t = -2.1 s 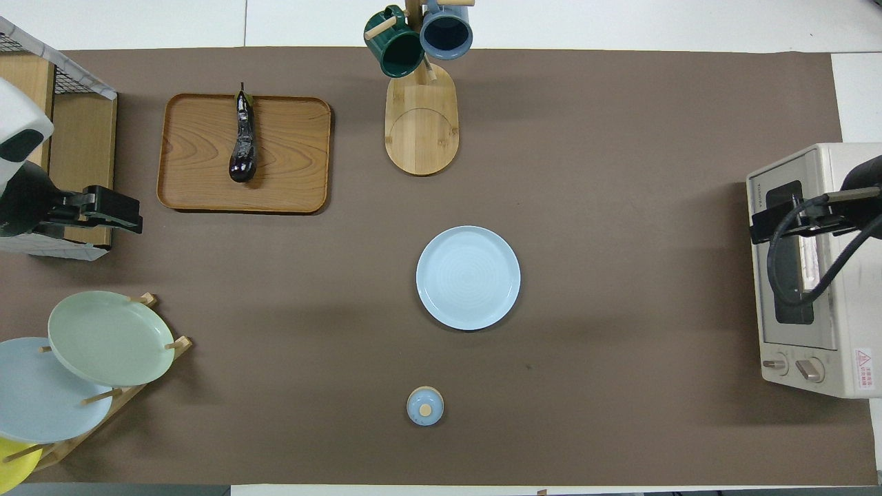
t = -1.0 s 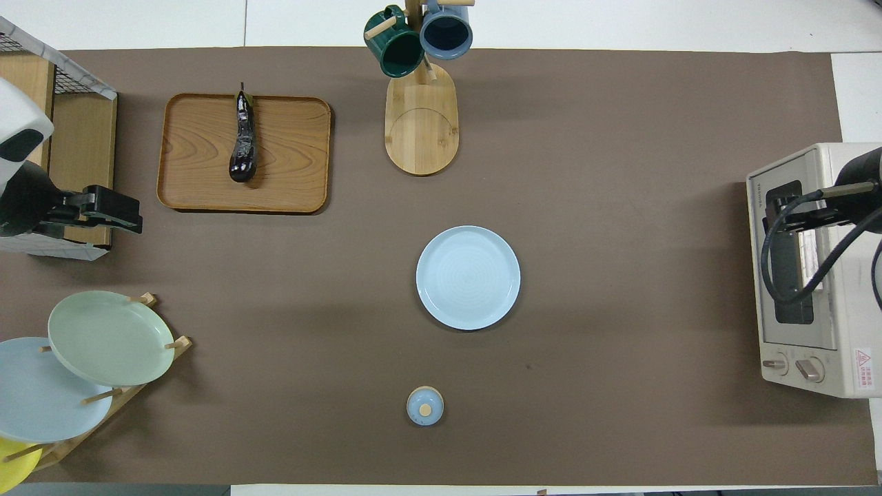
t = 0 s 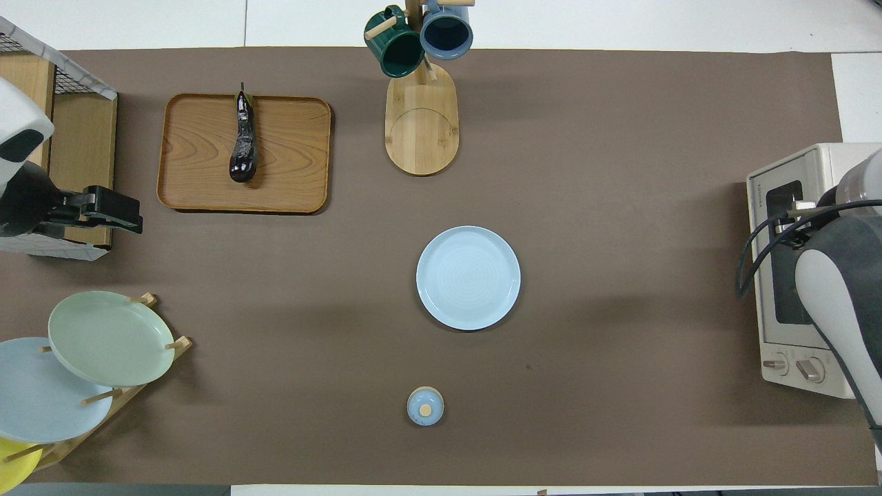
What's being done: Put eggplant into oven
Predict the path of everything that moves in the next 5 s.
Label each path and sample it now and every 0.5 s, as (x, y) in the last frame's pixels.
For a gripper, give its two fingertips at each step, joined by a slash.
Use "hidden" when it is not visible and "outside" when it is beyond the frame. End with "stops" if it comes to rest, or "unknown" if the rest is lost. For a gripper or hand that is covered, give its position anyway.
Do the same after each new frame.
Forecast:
dark purple eggplant: (243, 141) (243, 141) (243, 141) (243, 141) (243, 141) (243, 141) (243, 141) (243, 141) (247, 141) (273, 161) (388, 227)
oven door with glass window: (792, 254) (792, 254) (792, 254) (791, 254) (784, 254) (760, 255) (737, 256) (721, 258) stops
robot's left gripper: (133, 223)/(59, 228) (133, 223)/(59, 228) (137, 208)/(65, 214) (203, 171)/(146, 175) (250, 159)/(202, 160) (273, 156)/(225, 152) (272, 158)/(226, 154) (272, 165)/(231, 161) (261, 165)/(239, 162) (280, 179)/(253, 179) (418, 266)/(391, 266)
robot's right gripper: (800, 242)/(800, 242) (810, 247)/(809, 247) (805, 251)/(804, 251) (805, 253)/(805, 253) (793, 253)/(792, 253) (744, 254)/(743, 254) (694, 255)/(694, 255) (666, 253)/(665, 253) (665, 256)/(664, 256) (662, 252)/(641, 253) (677, 251)/(629, 253)

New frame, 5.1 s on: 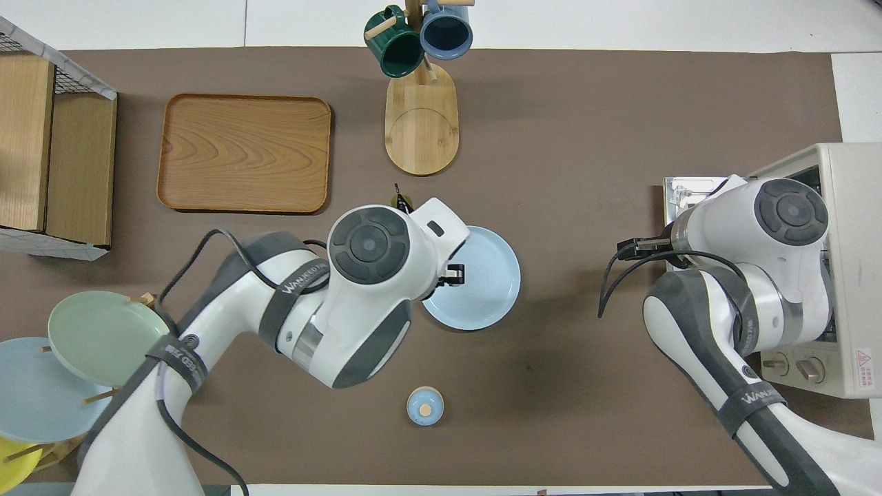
dark purple eggplant: (415, 242) (457, 258) (464, 261) (468, 264) (469, 266) (469, 266) hidden (469, 266) (469, 266) (469, 266) (486, 281)
robot's left gripper: (436, 275)/(410, 276) (477, 284)/(454, 283) (486, 290)/(462, 288) (488, 286)/(449, 284) (378, 237)/(324, 235) (233, 190)/(173, 194) (179, 226)/(112, 230) (159, 245)/(87, 247) (167, 242)/(94, 244) stops
robot's right gripper: (679, 251)/(628, 253) (679, 251)/(628, 253) (680, 251)/(628, 253) (680, 252)/(628, 254) (666, 246)/(614, 251) (521, 241)/(461, 249) (414, 274)/(362, 280) (427, 277)/(391, 282) (431, 290)/(408, 293) (433, 295)/(419, 297) (435, 293)/(433, 293)

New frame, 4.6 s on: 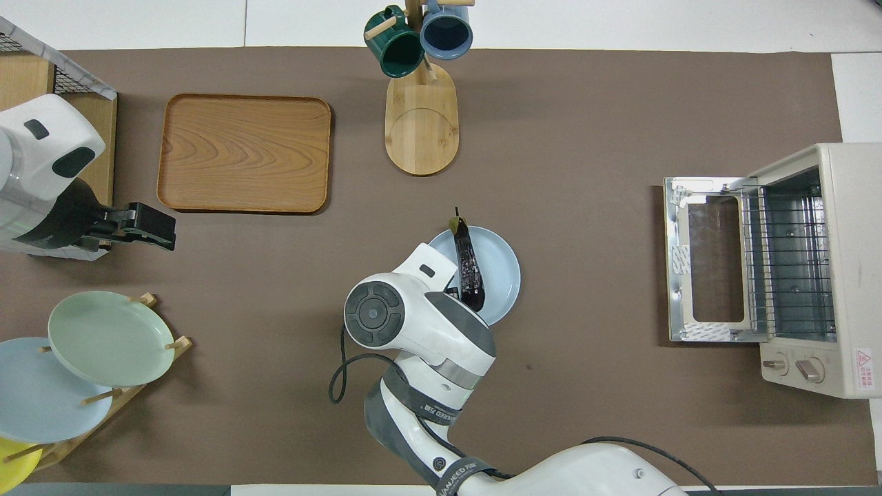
dark purple eggplant: (469, 266) (490, 282) (525, 277) (611, 237) hidden hidden hidden hidden hidden hidden hidden
light blue plate: (469, 278) (484, 286) (522, 279) (611, 243) (711, 251) hidden (780, 252) (784, 252) hidden hidden (788, 255)
robot's left gripper: (166, 239)/(95, 242) (167, 235)/(96, 237) (167, 233)/(95, 235) (160, 232)/(88, 235) (146, 231)/(74, 236) stops
robot's right gripper: (433, 296)/(419, 298) (438, 293)/(436, 293) (475, 289)/(474, 289) (538, 250)/(536, 250) (654, 260)/(652, 260) (716, 267)/(714, 267) (734, 264)/(733, 265) (742, 265)/(727, 269) (736, 258)/(719, 263) (651, 241)/(651, 241) (638, 245)/(637, 245)

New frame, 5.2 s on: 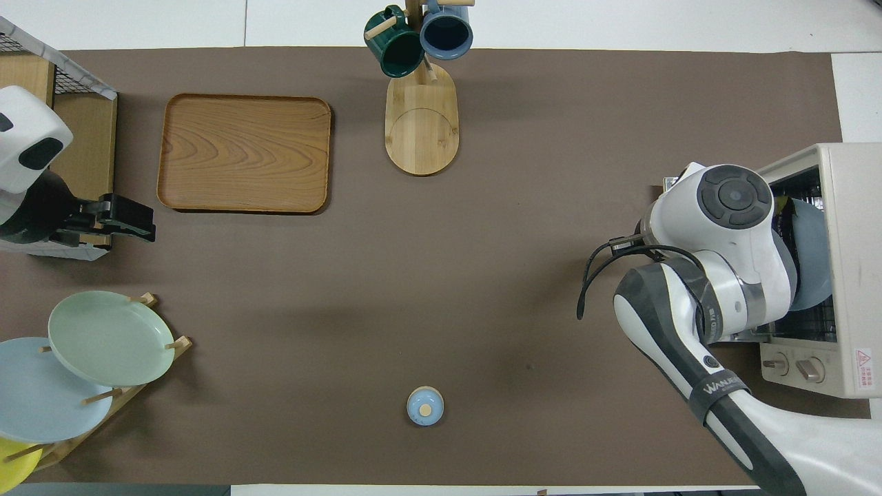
light blue plate: (788, 255) (788, 255) (788, 255) (788, 255) (805, 255) hidden (834, 255) stops
oven door with glass window: (715, 259) (715, 259) (715, 259) (715, 259) (721, 258) (780, 254) (792, 254) stops
robot's right gripper: (636, 246)/(636, 247) (635, 249)/(635, 249) (641, 254)/(640, 254) (657, 253)/(657, 253) (682, 243)/(682, 244) (785, 231)/(784, 231) (823, 226)/(822, 226) (830, 213)/(810, 219) (851, 204)/(782, 227) (865, 204)/(791, 226) (845, 215)/(772, 232)

